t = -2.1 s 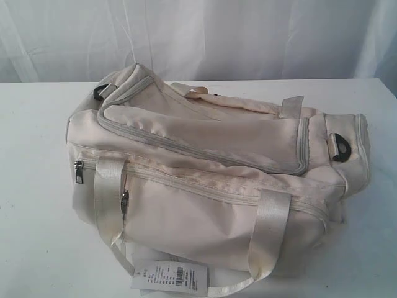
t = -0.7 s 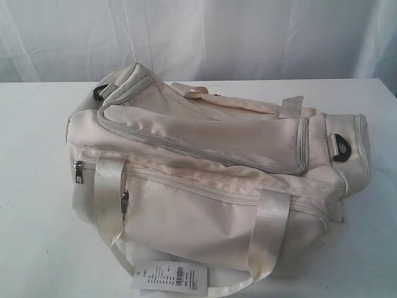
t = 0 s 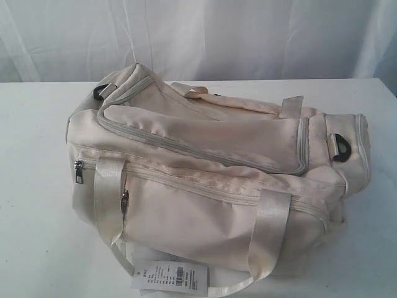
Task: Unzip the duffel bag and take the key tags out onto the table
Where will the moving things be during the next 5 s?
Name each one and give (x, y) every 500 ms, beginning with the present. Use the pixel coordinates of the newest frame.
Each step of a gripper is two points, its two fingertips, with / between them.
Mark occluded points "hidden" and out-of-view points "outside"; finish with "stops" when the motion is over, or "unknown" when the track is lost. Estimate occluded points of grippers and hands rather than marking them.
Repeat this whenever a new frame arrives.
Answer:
cream duffel bag: (211, 177) (211, 177) (211, 177) (211, 177) (211, 177) (211, 177) (210, 178) (210, 179) (193, 192) (185, 200) (185, 200)
robot's left gripper: outside outside (2, 57)/(38, 62) (40, 63)/(72, 68) (78, 79)/(106, 85) (95, 47)/(127, 46) (137, 76)/(153, 78) (127, 70)/(134, 71) (88, 80)/(95, 80) (66, 98)/(82, 99) (135, 52)/(166, 58)
robot's right gripper: outside outside (380, 131)/(380, 131) (377, 124)/(377, 124) (334, 111)/(388, 126) (311, 117)/(366, 138) (320, 122)/(349, 134) (340, 116)/(344, 117) (346, 123)/(350, 123) (334, 139)/(366, 143) (332, 82)/(382, 91)

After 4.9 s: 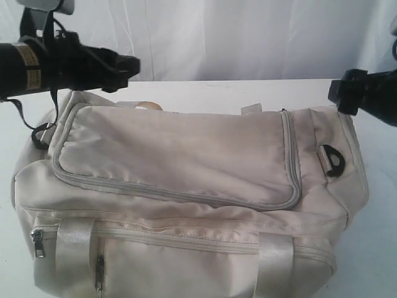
cream duffel bag: (185, 200) (185, 200) (185, 202) (185, 202) (185, 202) (186, 205) (188, 207) stops
robot's left gripper: (106, 63)/(140, 66) (229, 82)/(261, 98) (260, 156)/(286, 185) (287, 139)/(312, 171) (265, 140)/(292, 167) (265, 181)/(282, 198) (282, 171)/(300, 190) (219, 108)/(251, 114) (248, 141)/(272, 128) (263, 144)/(284, 131) (279, 135)/(281, 134)
robot's right gripper: (330, 98)/(380, 106) (314, 103)/(359, 115) (309, 129)/(349, 140) (297, 130)/(337, 139) (297, 130)/(337, 138) (296, 130)/(336, 138) (299, 128)/(335, 131) (319, 91)/(342, 89) (320, 96)/(344, 93) (320, 101)/(344, 98) (320, 119)/(343, 116)

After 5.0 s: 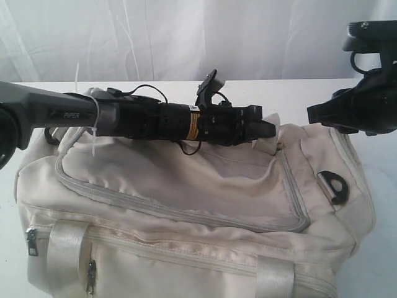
robot's left gripper: (279, 135)/(281, 134) (265, 69)/(266, 68) (265, 71)/(266, 70) (264, 72)/(265, 71) (265, 77)/(266, 76) stops
robot's right gripper: (320, 119)/(343, 116) (330, 78)/(354, 78) (306, 92)/(329, 83) (284, 115)/(301, 99) (288, 114)/(303, 95) (288, 73)/(311, 71) (275, 106)/(281, 106) (272, 95)/(272, 95) (270, 98)/(299, 93) (267, 116)/(293, 113) (277, 112)/(284, 111)

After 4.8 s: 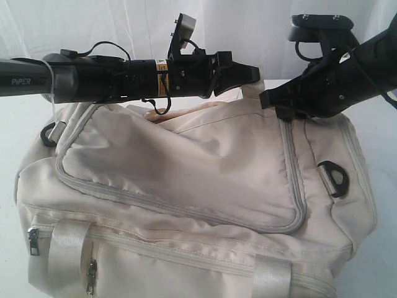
robot's right gripper: (275, 114)/(286, 113) (279, 104)/(286, 104) (282, 116)/(289, 114) (285, 128)/(293, 122) (275, 148)/(285, 137) (283, 171)/(287, 133) (278, 167)/(270, 126) (280, 167)/(274, 147) (276, 145)/(276, 144) (291, 147)/(291, 146) (305, 215)/(305, 213)

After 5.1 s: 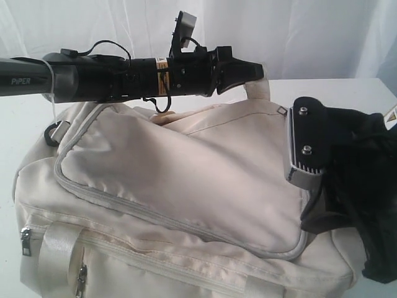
robot's left gripper: (267, 73)/(268, 72) (266, 69)/(267, 68) (261, 75)/(276, 59) (230, 86)/(244, 79) (185, 157)/(197, 159) (210, 263)/(221, 291) (249, 250)/outside (261, 228)/(272, 285) (295, 247)/outside (280, 261)/outside (280, 261)/outside
robot's right gripper: (307, 227)/(307, 226) (292, 280)/(292, 279) (278, 271)/(278, 269) (276, 246)/(276, 245) (263, 233)/(264, 232) (242, 216)/(248, 203) (268, 149)/(296, 128) (326, 166)/(360, 147) (374, 223)/outside (384, 233)/outside (384, 232)/outside

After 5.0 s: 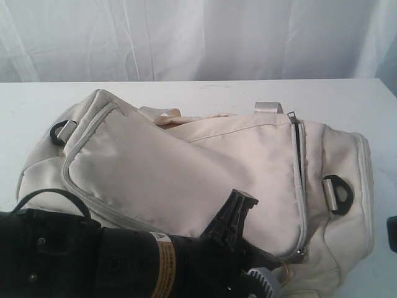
robot's left gripper: (280, 261)/outside (295, 261)/(288, 295) (294, 271)/(292, 279) (298, 233)/(300, 242) (298, 229)/(300, 238) (290, 231)/(293, 239) (281, 224)/(298, 260) (290, 225)/(308, 264) (301, 237)/(307, 249) (300, 237)/(303, 244) (280, 206)/(284, 212)
robot's right gripper: (384, 232)/outside (384, 232)/outside (384, 233)/outside outside (345, 203)/(387, 195) (311, 189)/(351, 188) (309, 188)/(350, 189) (309, 188)/(350, 189) (309, 188)/(350, 189) (313, 194)/(353, 193) (310, 193)/(351, 193)

